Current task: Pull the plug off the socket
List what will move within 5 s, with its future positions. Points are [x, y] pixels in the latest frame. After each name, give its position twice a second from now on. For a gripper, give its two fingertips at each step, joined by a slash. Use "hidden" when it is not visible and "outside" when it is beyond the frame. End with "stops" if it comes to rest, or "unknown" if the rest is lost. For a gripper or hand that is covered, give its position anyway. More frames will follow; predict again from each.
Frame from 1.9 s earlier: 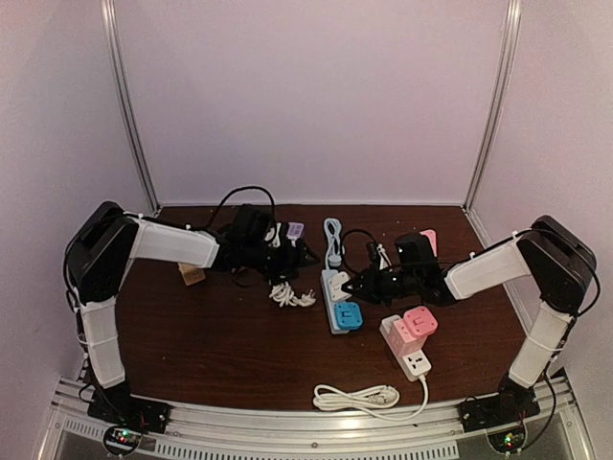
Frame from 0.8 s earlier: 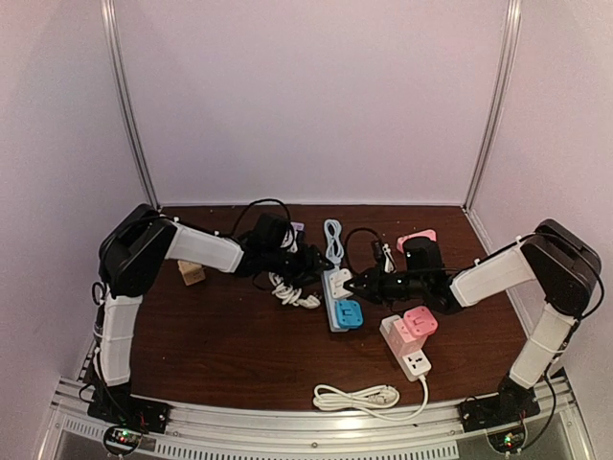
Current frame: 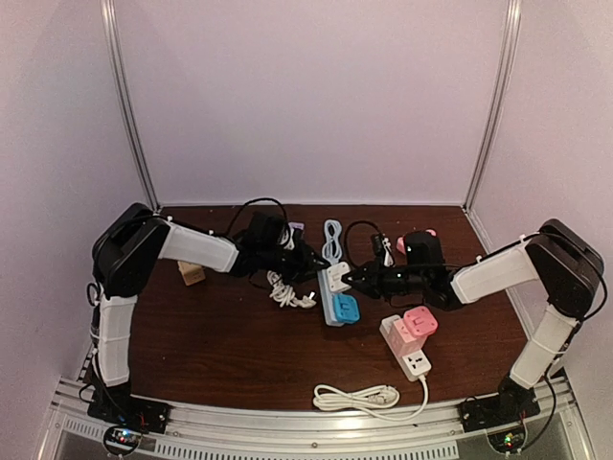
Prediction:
light blue power strip: [331, 295] [317, 281] [309, 271] [311, 267] [311, 263] [309, 267] [302, 281] [292, 280] [288, 282] stops
white square plug: [339, 277] [326, 264] [320, 255] [322, 250] [322, 246] [322, 230] [323, 199] hidden hidden [398, 281] [398, 280]
blue square plug: [346, 308] [330, 298] [323, 292] [324, 288] [323, 283] [320, 286] [314, 299] [304, 300] [299, 304] stops
robot's left gripper: [324, 273]/[330, 266] [309, 249]/[315, 244] [306, 246]/[311, 241] [308, 240]/[313, 235] [308, 234]/[312, 229] [303, 247]/[307, 240] [298, 258]/[303, 252] [288, 254]/[294, 249] stops
robot's right gripper: [342, 278]/[345, 281] [327, 259]/[329, 262] [324, 256]/[325, 259] [326, 251]/[327, 255] [326, 246]/[327, 250] [321, 231]/[322, 234] [333, 201]/[335, 204] [383, 243]/[388, 243] [400, 271]/[405, 269] [393, 278]/[405, 274] [369, 269]/[392, 265]

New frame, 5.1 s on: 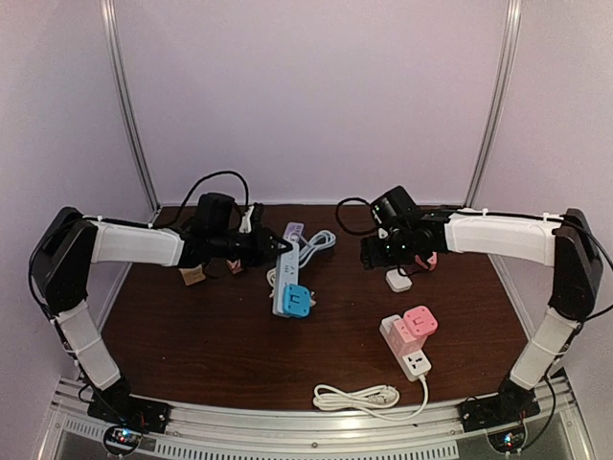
light blue power strip: [286, 278] [288, 247] [293, 229] [291, 230] [290, 232] [288, 233] [287, 234] [281, 240] [274, 239] [266, 237] [263, 236]
blue square plug: [296, 300] [300, 271] [305, 252] [302, 253] [300, 254] [300, 255] [299, 254] [299, 234] [339, 238] hidden [373, 290]
robot's left gripper: [285, 252]/[290, 247] [284, 220]/[288, 215] [285, 198]/[287, 192] [285, 197]/[286, 192] [283, 205]/[285, 200] [282, 205]/[284, 200] [280, 206]/[282, 201] [275, 216]/[278, 211] [269, 213]/[273, 209] [260, 203]/[265, 199] [260, 207]/[265, 203]
robot's right gripper: [362, 259]/[387, 256] [323, 247]/[344, 249] [308, 244]/[322, 249] [306, 245]/[312, 249] [303, 251]/[308, 254] [299, 259]/[302, 261] [298, 258]/[300, 260] [292, 233]/[293, 235] [337, 240]/[342, 240] [371, 271]/[377, 269] [377, 286]/[382, 284]

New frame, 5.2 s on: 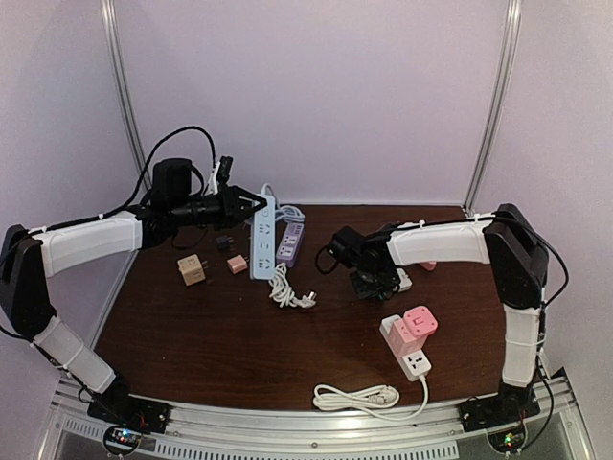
light blue power strip: [262, 237] [269, 236] [295, 233] [330, 232] [332, 244] [327, 255] [327, 258] stops
pink square plug: [420, 321] [420, 321] [420, 321] [420, 321] [420, 321] [420, 321] [420, 321] [420, 321] [413, 320] [394, 311] [375, 301]
pink cube adapter: [407, 335] [407, 335] [407, 335] [407, 335] [407, 335] [407, 335] [407, 335] [407, 335] [403, 334] [385, 326] [367, 314]
white power strip: [405, 348] [405, 348] [405, 348] [405, 348] [405, 348] [405, 348] [405, 348] [405, 348] [401, 347] [384, 338] [366, 328]
robot's left gripper: [260, 207]/[265, 203] [263, 203]/[267, 199] [293, 205]/[298, 201] [332, 206]/[337, 203] [332, 227]/[337, 223] [317, 232]/[335, 221] [313, 207]/[333, 197] [309, 212]/[331, 203] [306, 207]/[326, 199] [295, 221]/[316, 214] [300, 256]/[318, 250]
robot's right gripper: [372, 288]/[382, 284] [358, 293]/[376, 287] [370, 265]/[400, 261] [387, 257]/[420, 257] [385, 264]/[420, 264] [391, 278]/[427, 276] [400, 305]/[435, 299] [405, 328]/[439, 321] [398, 333]/[421, 331] [379, 319]/[397, 322] [352, 303]/[379, 309]

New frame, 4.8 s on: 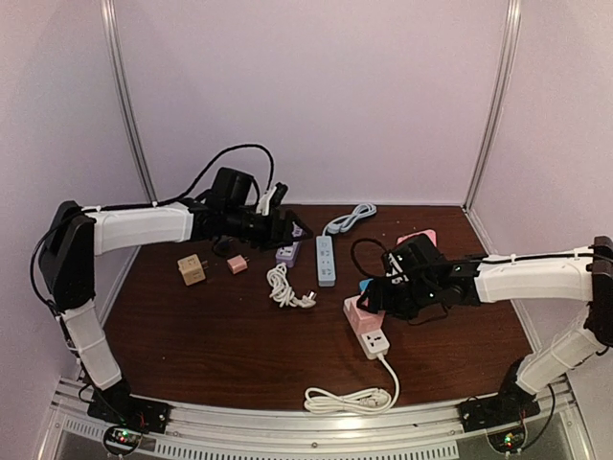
pink square plug: [374, 300] [376, 302] [376, 300] [376, 300] [375, 299] [374, 297] [374, 296] [375, 296] [376, 297] [376, 278] [407, 273]
robot's left gripper: [293, 242]/[313, 236] [312, 268]/[328, 263] [333, 293]/[344, 292] [349, 300]/[359, 300] [348, 305]/[358, 305] [349, 304]/[358, 304] [350, 303]/[358, 303] [350, 303]/[357, 303] [351, 302]/[358, 302] [353, 302]/[360, 303] [361, 283]/[369, 283]
robot's right gripper: [358, 305]/[379, 310] [353, 295]/[383, 302] [371, 299]/[392, 309] [374, 301]/[389, 308] [376, 299]/[386, 305] [376, 296]/[383, 300] [373, 293]/[380, 297] [375, 295]/[378, 297] [377, 295]/[380, 298] [377, 278]/[380, 281] [407, 269]/[411, 271]

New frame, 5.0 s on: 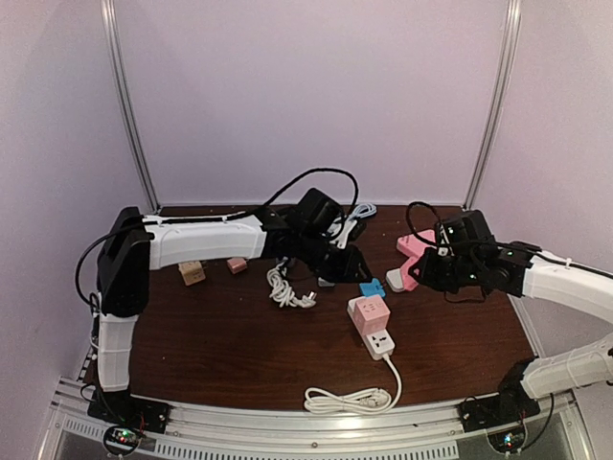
pink square plug: [410, 273] [428, 295] [430, 306] [426, 310] stops
pink cube adapter: [372, 314] [372, 314] [372, 314] [372, 314] [372, 314] [371, 314] [371, 314] [368, 313] [365, 311] [357, 297] [346, 291]
white power strip: [371, 329] [371, 329] [371, 329] [371, 329] [371, 329] [370, 329] [369, 329] [367, 329] [363, 327] [356, 312] [344, 307]
robot's left gripper: [362, 281]/[371, 281] [348, 276]/[356, 277] [332, 274]/[340, 275] [330, 275]/[339, 276] [324, 281]/[333, 282] [318, 282]/[328, 283] [312, 281]/[322, 281] [312, 289]/[321, 287] [313, 289]/[325, 285] [315, 292]/[331, 280] [318, 292]/[333, 278]
robot's right gripper: [410, 271]/[415, 273] [432, 296]/[438, 297] [427, 299]/[440, 299] [410, 294]/[431, 294] [379, 285]/[412, 282] [358, 303]/[395, 294] [350, 316]/[380, 306] [350, 320]/[378, 309] [351, 318]/[373, 309] [345, 299]/[368, 291] [334, 291]/[357, 283]

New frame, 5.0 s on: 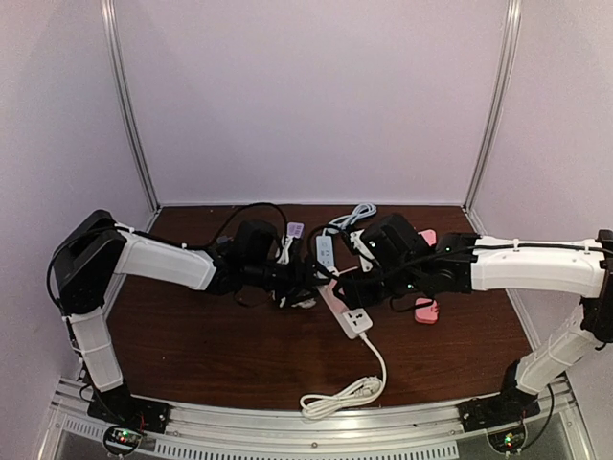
pink cube adapter: [346, 291] [342, 290] [341, 289] [341, 289] [339, 286] [336, 281] [337, 276] [342, 267] [344, 284] [342, 303] [338, 310]
white power strip: [344, 307] [338, 307] [336, 306] [336, 305] [335, 302] [332, 297] [319, 293] [285, 289] [251, 307] [238, 320] [239, 319]
robot's left gripper: [318, 293]/[333, 279] [317, 290]/[330, 276] [311, 282]/[323, 267] [313, 281]/[321, 270] [314, 278]/[319, 272] [311, 267]/[317, 262] [305, 270]/[311, 265] [280, 270]/[286, 265] [223, 293]/[229, 287] [220, 304]/[225, 297] [210, 315]/[222, 305]
robot's right gripper: [335, 292]/[358, 284] [329, 291]/[352, 283] [330, 292]/[352, 283] [329, 291]/[352, 282] [327, 288]/[350, 280] [325, 280]/[348, 273] [324, 279]/[348, 271] [327, 258]/[351, 252] [341, 288]/[361, 287] [330, 304]/[348, 306] [329, 311]/[347, 314]

